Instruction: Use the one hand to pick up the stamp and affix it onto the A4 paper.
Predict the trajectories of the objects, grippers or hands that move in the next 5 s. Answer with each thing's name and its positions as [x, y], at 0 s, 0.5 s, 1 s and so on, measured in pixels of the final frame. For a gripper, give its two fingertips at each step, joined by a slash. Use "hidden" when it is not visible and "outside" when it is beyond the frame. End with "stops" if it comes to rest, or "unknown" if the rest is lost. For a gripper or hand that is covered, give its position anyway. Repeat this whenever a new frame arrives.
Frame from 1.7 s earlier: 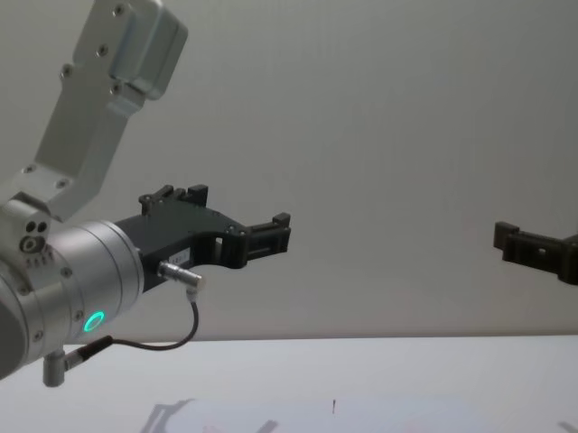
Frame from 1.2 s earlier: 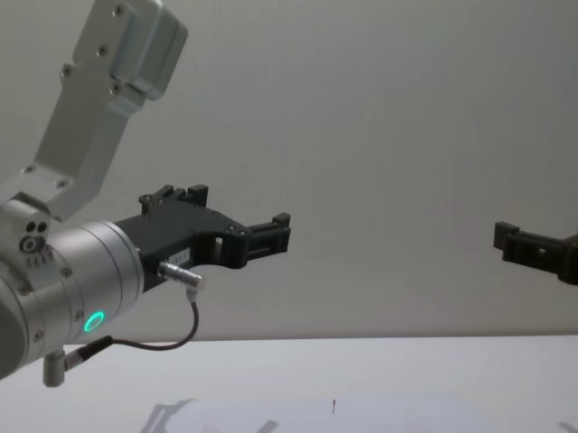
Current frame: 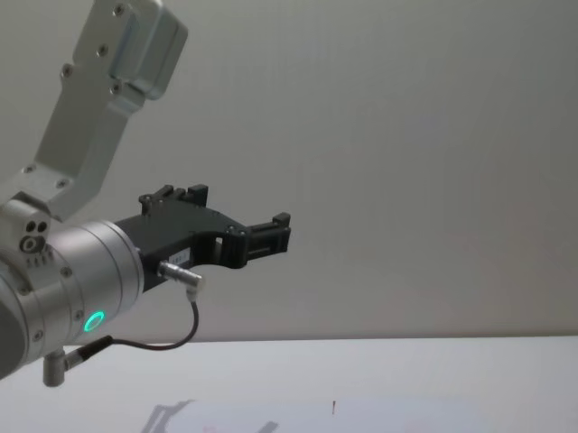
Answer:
wooden stamp: hidden hidden hidden hidden hidden hidden [527, 318] [465, 340] [422, 389] [419, 412] [414, 376]
right gripper: outside outside outside outside outside outside [515, 317]/[536, 311] [453, 338]/[474, 333] [411, 388]/[433, 382] [408, 413]/[430, 406] [404, 376]/[425, 370]

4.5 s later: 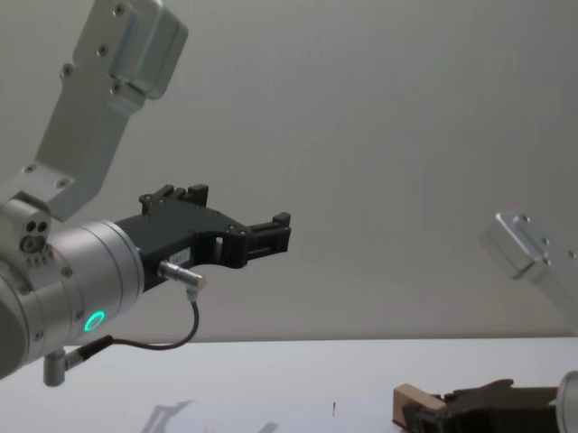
wooden stamp: [419, 412] [414, 376] [435, 315] [471, 256] hidden hidden hidden hidden hidden hidden hidden
right gripper: [408, 413]/[430, 406] [404, 376]/[425, 370] [425, 314]/[446, 309] [461, 255]/[481, 251] outside outside outside outside outside outside outside

